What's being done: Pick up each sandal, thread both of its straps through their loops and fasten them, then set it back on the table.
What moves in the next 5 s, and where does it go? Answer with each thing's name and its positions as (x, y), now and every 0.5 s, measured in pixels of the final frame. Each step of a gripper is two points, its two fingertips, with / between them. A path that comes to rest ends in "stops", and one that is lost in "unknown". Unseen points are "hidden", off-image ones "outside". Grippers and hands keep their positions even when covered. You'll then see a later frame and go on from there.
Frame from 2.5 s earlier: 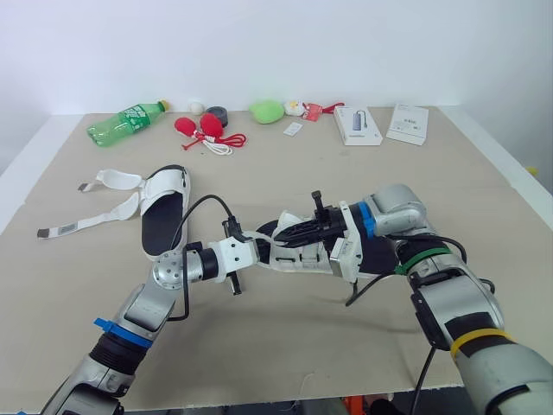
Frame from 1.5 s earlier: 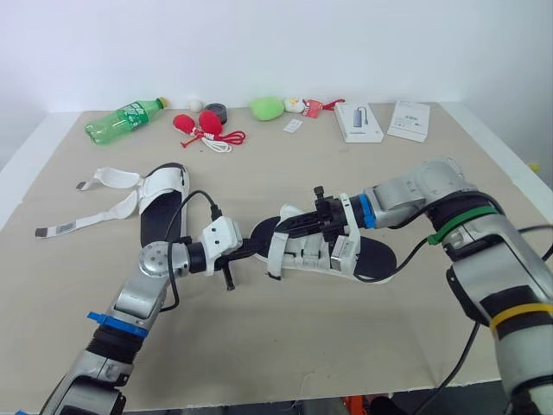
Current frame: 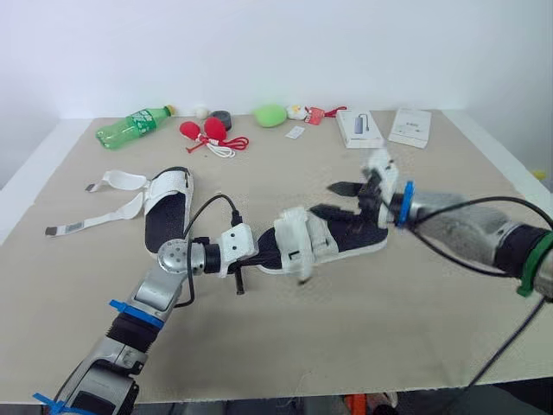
white and black sandal: (320, 240) (322, 238) (324, 240) (326, 248) (329, 246) (330, 246) (330, 245) (332, 245) stops
right gripper: (327, 188)/(308, 209) (328, 196)/(323, 215) (330, 226)/(330, 248) (331, 253)/(332, 276) (339, 255)/(347, 274) (312, 281)/(310, 300) (298, 289)/(294, 294) (296, 271)/(293, 275) (293, 253)/(291, 256) (292, 245)/(290, 247) (292, 251)/(291, 254)

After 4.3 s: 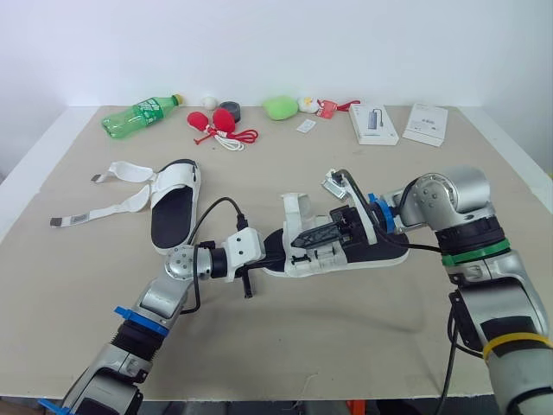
right gripper: (292, 242)/(290, 245) (292, 249)/(291, 251) (293, 255)/(291, 258) (291, 254)/(289, 257) (295, 245)/(290, 251) (302, 239)/(296, 253) (315, 264)/(314, 285) (315, 275)/(312, 298) (305, 274)/(301, 285) (306, 298)/(304, 302) (316, 294)/(318, 309)

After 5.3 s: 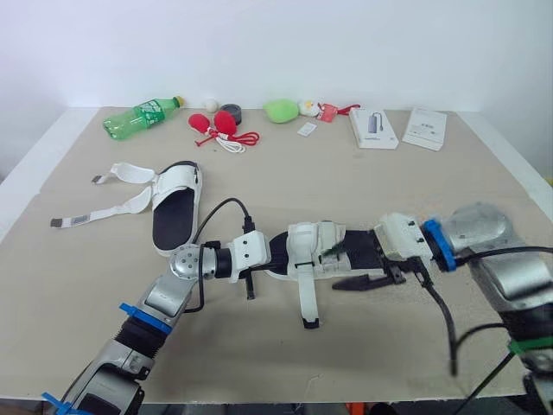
white and black sandal: (338, 251) (338, 252) (338, 252) (338, 252) (339, 251) (338, 249) (337, 248) (336, 248) (335, 248) (324, 250) (324, 250)
left gripper: (288, 261)/(287, 267) (288, 262)/(287, 268) (288, 262)/(287, 268) (288, 262)/(287, 268) (289, 262)/(288, 268) (289, 263)/(288, 270) (288, 264)/(288, 270) (287, 264)/(286, 270) (286, 264)/(285, 270) (265, 227)/(271, 268) (267, 237)/(272, 282)
right gripper: (321, 255)/(331, 286) (308, 282)/(321, 300) (296, 293)/(310, 305) (298, 284)/(302, 288) (294, 222)/(293, 231) (305, 191)/(297, 217) (309, 180)/(302, 205) (312, 174)/(308, 195) (315, 168)/(313, 184) (356, 200)/(352, 232) (326, 209)/(333, 243)

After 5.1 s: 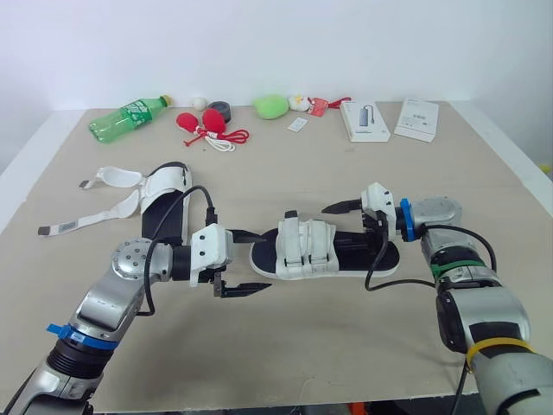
white and black sandal: (324, 250) (331, 253) (340, 235) (350, 211) (356, 198) stops
white and black sandal: (166, 206) (166, 206) (166, 206) (166, 206) (166, 206) (166, 206) (166, 206) (166, 205) (166, 205) (166, 204) (188, 217)
left gripper: (267, 239)/(272, 284) (264, 240)/(271, 286) (266, 231)/(275, 275) (268, 219)/(281, 262) (263, 210)/(280, 249) (246, 206)/(269, 238) (230, 201)/(258, 227) (209, 196)/(244, 216) (187, 189)/(229, 206) (164, 182)/(214, 196) (188, 205)/(221, 215)
right gripper: (321, 211)/(329, 245) (323, 221)/(327, 235) (334, 208)/(338, 217) (347, 190)/(351, 196) (348, 178)/(352, 188) (331, 177)/(333, 198) (314, 176)/(314, 208) (300, 177)/(299, 213) (287, 180)/(285, 216) (274, 183)/(272, 219) (281, 189)/(279, 225)

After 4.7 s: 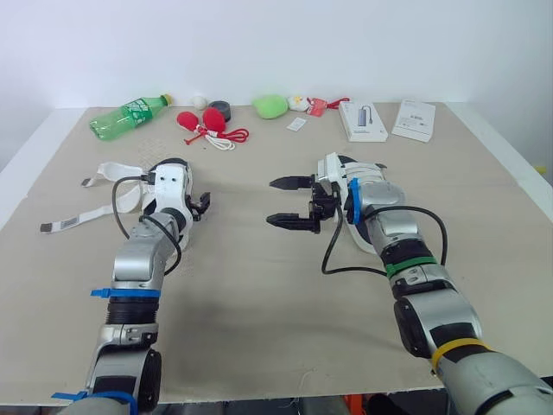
white and black sandal: (166, 204) (203, 226) (236, 257) (247, 266) stops
left gripper: (156, 179)/(208, 192) (210, 222)/(229, 230) (245, 273)/(249, 281) (253, 285)/(257, 296) (230, 275)/(234, 309) (212, 258)/(220, 298) (214, 232)/(232, 249) (220, 218)/(241, 219) (230, 213)/(249, 202) (237, 202)/(250, 189) (240, 192)/(246, 186)
right gripper: (269, 184)/(266, 220) (290, 193)/(287, 229) (312, 214)/(312, 251) (316, 223)/(319, 260) (311, 227)/(314, 259) (304, 237)/(308, 260) (299, 255)/(301, 267) (297, 263)/(299, 269) stops

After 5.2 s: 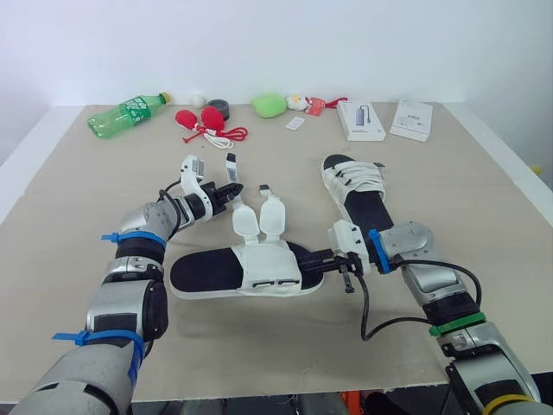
left gripper: (240, 189)/(244, 186) (266, 234)/(270, 228) (259, 243)/(263, 240) (232, 255)/(227, 232) (225, 270)/(228, 269) (234, 288)/(244, 305) (241, 294)/(248, 300) (250, 258)/(253, 258) (255, 242)/(258, 241) (259, 254)/(261, 253) (260, 259)/(263, 258)

